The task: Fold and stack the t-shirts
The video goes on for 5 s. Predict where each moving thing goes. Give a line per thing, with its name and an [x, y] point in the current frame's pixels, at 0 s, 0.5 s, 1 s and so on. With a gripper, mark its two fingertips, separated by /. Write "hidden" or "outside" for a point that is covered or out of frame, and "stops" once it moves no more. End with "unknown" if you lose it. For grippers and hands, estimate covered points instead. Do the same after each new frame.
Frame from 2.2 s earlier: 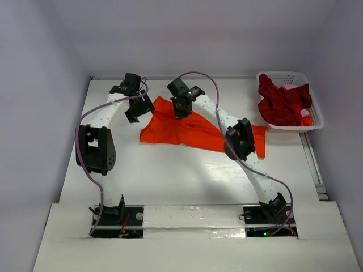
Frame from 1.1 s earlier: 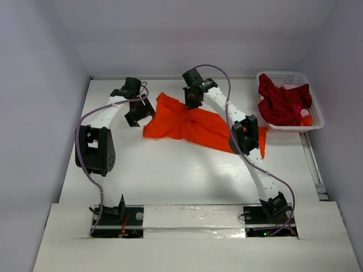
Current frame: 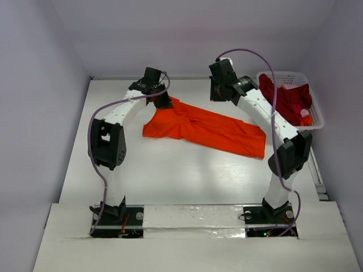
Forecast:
robot's left gripper: [173, 107]/[173, 107] [175, 115]/[176, 115] [175, 115]/[175, 115] [175, 119]/[175, 119] [174, 120]/[175, 119] [172, 117]/[173, 117] [172, 114]/[172, 114] stops
robot's right gripper: [216, 96]/[216, 96] [224, 122]/[224, 122] [224, 127]/[224, 127] [221, 135]/[221, 135] [218, 139]/[218, 139] [219, 147]/[219, 147] [215, 152]/[215, 152] [228, 139]/[228, 139] [234, 146]/[234, 146] [231, 150]/[231, 150] [229, 155]/[229, 155]

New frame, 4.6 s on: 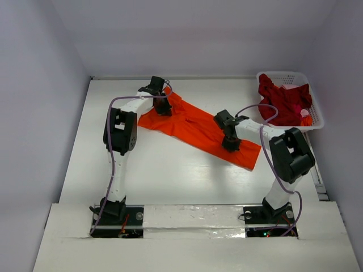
orange t-shirt: [197, 129] [196, 130] [195, 135] [193, 141] [190, 146] [188, 150] [188, 151] [188, 152] [187, 151] stops
robot's left gripper: [170, 115]/[171, 115] [171, 113]/[171, 112] [173, 112]/[173, 112] [178, 109]/[179, 109] [182, 110]/[182, 110] [186, 112]/[186, 112] [189, 113]/[189, 113] [190, 114]/[190, 113] [188, 113]/[190, 112] [178, 111]/[190, 104] [174, 103]/[188, 95]
robot's right gripper: [231, 151]/[231, 151] [228, 156]/[228, 156] [213, 164]/[213, 164] [201, 174]/[201, 174] [188, 181]/[188, 181] [181, 187]/[181, 187] [178, 188]/[178, 188] [174, 189]/[174, 189] [178, 189]/[178, 189] [174, 186]/[176, 186] [173, 176]/[189, 174]

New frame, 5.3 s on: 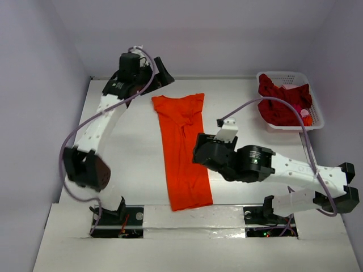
robot's left gripper: [157, 87]/[174, 80] [142, 104]/[158, 94] [144, 147]/[161, 137] [144, 177]/[163, 168] [162, 196]/[182, 192] [160, 205]/[179, 199] [169, 205]/[186, 199] [169, 209]/[186, 202] [170, 211]/[185, 204] [171, 211]/[180, 207] [172, 212]/[178, 210]
robot's right gripper: [194, 149]/[214, 150] [203, 142]/[226, 143] [209, 156]/[230, 158] [216, 170]/[234, 173] [205, 182]/[219, 184] [208, 189]/[221, 191] [206, 193]/[219, 196] [205, 198]/[218, 200] [202, 201]/[213, 203] [203, 201]/[212, 203] [203, 201]/[210, 202]

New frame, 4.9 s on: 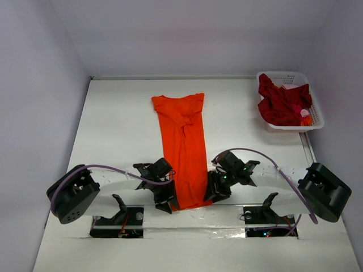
orange t-shirt: [185, 150] [185, 150] [185, 150] [185, 149] [184, 146] [184, 144] [183, 141] [183, 139] [183, 137] stops
robot's left gripper: [172, 212]/[179, 209] [172, 212]/[177, 210] [173, 212]/[173, 212] [172, 209]/[173, 209] [174, 200]/[174, 200] [172, 190]/[173, 189] [170, 183]/[171, 183] [168, 178]/[168, 178] [166, 171]/[167, 171] [165, 163]/[166, 163] [165, 158]/[166, 158]
robot's right gripper: [203, 201]/[210, 202] [205, 201]/[209, 202] [207, 202]/[207, 202] [208, 200]/[208, 200] [205, 191]/[205, 191] [204, 190]/[204, 190] [203, 186]/[203, 186] [204, 176]/[204, 176] [201, 170]/[201, 170] [201, 164]/[201, 164] [201, 161]/[201, 161]

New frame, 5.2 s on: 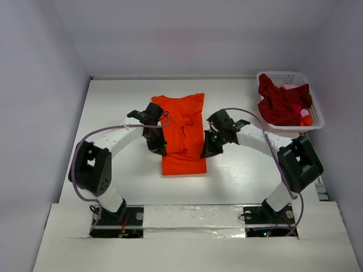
robot's left gripper: [165, 155]/[166, 154] [165, 154]/[165, 153] [166, 150]/[166, 150] [167, 144]/[168, 144] [165, 145]/[165, 145] [165, 143]/[166, 143] [160, 143]/[168, 140] [162, 140]/[165, 139] [162, 142]/[164, 141] [174, 147]/[174, 147] [176, 152]/[177, 152]
robot's right gripper: [201, 157]/[201, 157] [201, 154]/[201, 154] [200, 153]/[200, 153] [199, 150]/[199, 150] [198, 144]/[198, 144] [200, 142]/[200, 142] [199, 139]/[202, 139] [201, 134]/[201, 134] [197, 126]/[208, 129] [200, 129]/[200, 129] [198, 132]/[198, 132]

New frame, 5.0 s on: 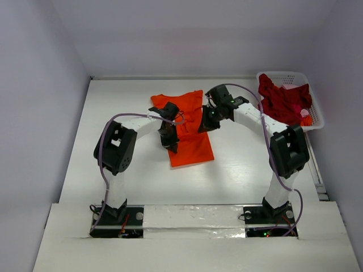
robot's left gripper: [176, 152]/[177, 152] [179, 144]/[180, 144] [175, 144]/[176, 144] [173, 139]/[173, 138] [160, 119]/[166, 116] [148, 107]/[157, 100] [151, 110]/[159, 103] [150, 106]/[157, 99] stops
robot's right gripper: [198, 132]/[198, 132] [195, 144]/[195, 144] [193, 147]/[193, 147] [192, 153]/[192, 153] [191, 121]/[195, 122] [210, 90]/[218, 94] [202, 86]/[208, 92] [203, 83]/[210, 89] [205, 88]/[211, 93] [200, 94]/[206, 100] [196, 94]/[202, 101]

